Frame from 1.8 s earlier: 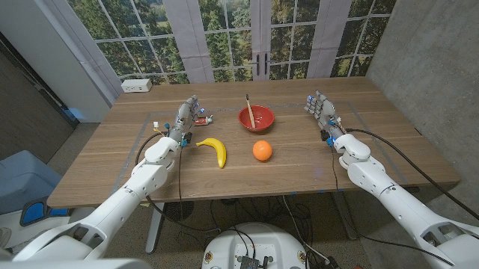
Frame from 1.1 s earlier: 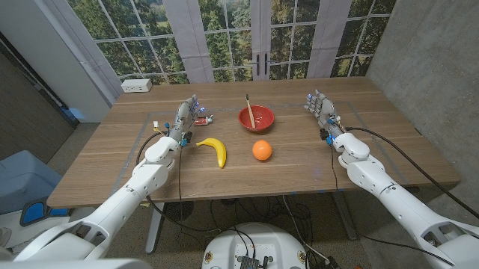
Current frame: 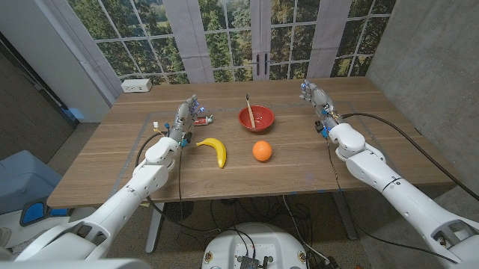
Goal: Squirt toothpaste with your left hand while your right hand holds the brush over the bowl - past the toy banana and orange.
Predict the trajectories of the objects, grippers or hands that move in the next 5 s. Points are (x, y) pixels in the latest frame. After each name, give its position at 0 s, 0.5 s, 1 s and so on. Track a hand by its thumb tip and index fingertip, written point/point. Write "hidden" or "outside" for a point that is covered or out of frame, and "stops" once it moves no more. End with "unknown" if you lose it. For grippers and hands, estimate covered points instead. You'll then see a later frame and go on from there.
right robot hand: (302, 86)/(305, 81) (297, 81)/(299, 76) (292, 80)/(291, 74) (287, 78)/(284, 73) (283, 80)/(277, 72) (276, 84)/(269, 73) (272, 86)/(265, 75) (268, 88)/(260, 78) (264, 90)/(256, 82) (258, 91)/(252, 88) (253, 92)/(248, 95)

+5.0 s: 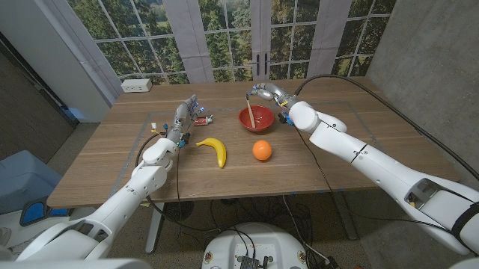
right robot hand: (253, 92)/(248, 95) (250, 96)/(247, 97) (248, 99)/(247, 98) (247, 103)/(247, 98) (246, 106)/(248, 97) (246, 108)/(249, 99) (245, 110)/(250, 103) (244, 113)/(251, 106) (244, 115)/(251, 108) (244, 116)/(251, 111) (245, 117)/(250, 112)

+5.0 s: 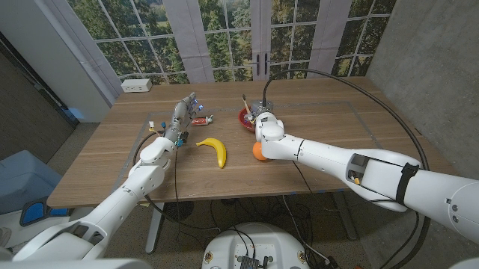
wooden toothbrush: (249, 112) (248, 112) (247, 111) (247, 109) (249, 106) (249, 104) (249, 101) (247, 100) (246, 99) stops
left robot hand: (202, 107)/(195, 93) (202, 106)/(195, 93) (202, 106)/(195, 92) (202, 105)/(195, 92) (201, 104)/(195, 90) (197, 102)/(192, 88) (193, 102)/(192, 88) (188, 104)/(190, 91) (183, 107)/(188, 95) (181, 109)/(186, 98) (182, 110)/(185, 102)
right robot hand: (245, 117)/(250, 112) (246, 116)/(250, 112) (247, 115)/(251, 111) (248, 114)/(251, 108) (249, 111)/(252, 105) (249, 109)/(253, 103) (249, 108)/(253, 101) (248, 106)/(252, 100) (247, 105)/(251, 99) stops

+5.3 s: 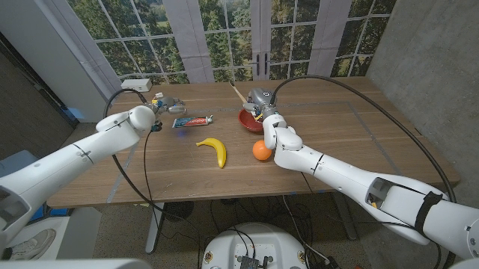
toothpaste tube: (192, 122) (192, 122) (192, 122) (192, 122) (192, 122) (192, 122) (194, 121) (194, 120) (192, 119) (189, 116) (186, 109)
left robot hand: (183, 111)/(185, 104) (185, 113)/(188, 105) (186, 115)/(191, 106) (190, 117)/(196, 108) (192, 120)/(199, 113) (195, 123)/(201, 115) (196, 124)/(203, 116) (198, 124)/(202, 116) (198, 123)/(200, 115) (197, 120)/(198, 112) (195, 114)/(194, 106)

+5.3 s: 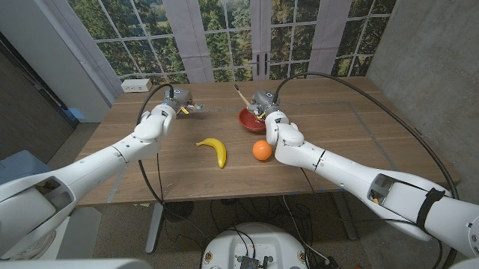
wooden toothbrush: (246, 101) (248, 104) (248, 106) (246, 108) (245, 109) (243, 110) (241, 109) (239, 107) (236, 104) (232, 101) (230, 100)
toothpaste tube: (184, 105) (180, 96) (180, 87) (183, 80) (186, 76) (190, 72) (193, 69) (198, 67) (202, 66) (205, 66) (207, 67)
left robot hand: (194, 110)/(192, 102) (190, 101)/(189, 93) (191, 94)/(189, 85) (192, 90)/(191, 79) (194, 87)/(194, 76) (197, 85)/(197, 74) (200, 83)/(201, 72) (203, 82)/(206, 70) (206, 82)/(210, 70) (209, 82)/(214, 71) (210, 83)/(216, 73)
right robot hand: (247, 108)/(251, 101) (249, 110)/(253, 103) (249, 111)/(253, 105) (249, 113)/(251, 107) (247, 113)/(250, 107) (245, 113)/(248, 107) (242, 112)/(246, 106) (240, 110)/(243, 104) (237, 106)/(240, 100) (234, 104)/(237, 98) (233, 103)/(236, 96)

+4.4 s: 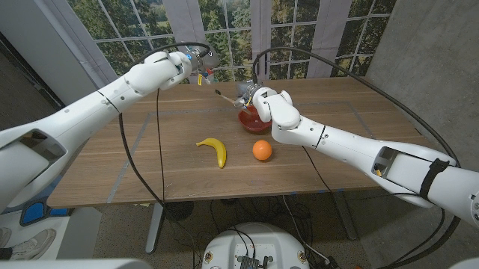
robot's left hand: (202, 64) (206, 66) (209, 68) (210, 68) (209, 69) (209, 68) (207, 65) (206, 65) (208, 64) (210, 64) (211, 60)

